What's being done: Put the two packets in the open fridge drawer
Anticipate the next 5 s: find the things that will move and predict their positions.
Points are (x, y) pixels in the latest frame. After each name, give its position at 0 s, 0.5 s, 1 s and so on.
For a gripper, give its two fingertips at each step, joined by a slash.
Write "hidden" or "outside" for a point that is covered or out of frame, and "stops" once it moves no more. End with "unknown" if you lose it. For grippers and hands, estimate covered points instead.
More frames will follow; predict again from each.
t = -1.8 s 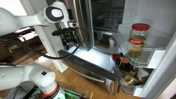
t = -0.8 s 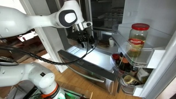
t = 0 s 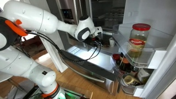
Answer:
gripper: (102, 46)/(95, 44) (101, 46)/(95, 43) (104, 47)/(100, 43) (105, 48)/(102, 43) (104, 47)/(102, 42) (104, 47)/(103, 42) (104, 47)/(103, 44) (104, 44)/(104, 44) (104, 42)/(104, 41) (104, 39)/(104, 38) (105, 41)/(105, 40)

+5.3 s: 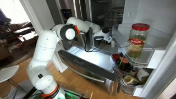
brown and yellow snack packet: (103, 43) (103, 43) (103, 43) (103, 43) (103, 43) (102, 43) (100, 43) (96, 45) (92, 47) stops
small dark packet: (106, 46) (106, 46) (106, 46) (106, 45) (105, 45) (105, 44) (103, 45) (101, 47) (100, 52) (107, 62) (109, 66)
gripper: (106, 43)/(106, 40) (106, 46)/(106, 40) (106, 46)/(106, 40) (106, 46)/(106, 41) (106, 43)/(106, 42) (105, 42)/(105, 42) (103, 44)/(103, 44) (100, 46)/(100, 46) (97, 48)/(97, 48) (96, 46)/(96, 46) (98, 47)/(97, 45)

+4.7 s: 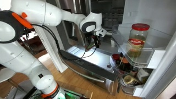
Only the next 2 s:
brown and yellow snack packet: (90, 46) (93, 48) (104, 57) stops
gripper: (96, 47)/(96, 46) (99, 47)/(98, 43) (100, 47)/(98, 41) (99, 47)/(97, 41) (95, 45)/(90, 40)

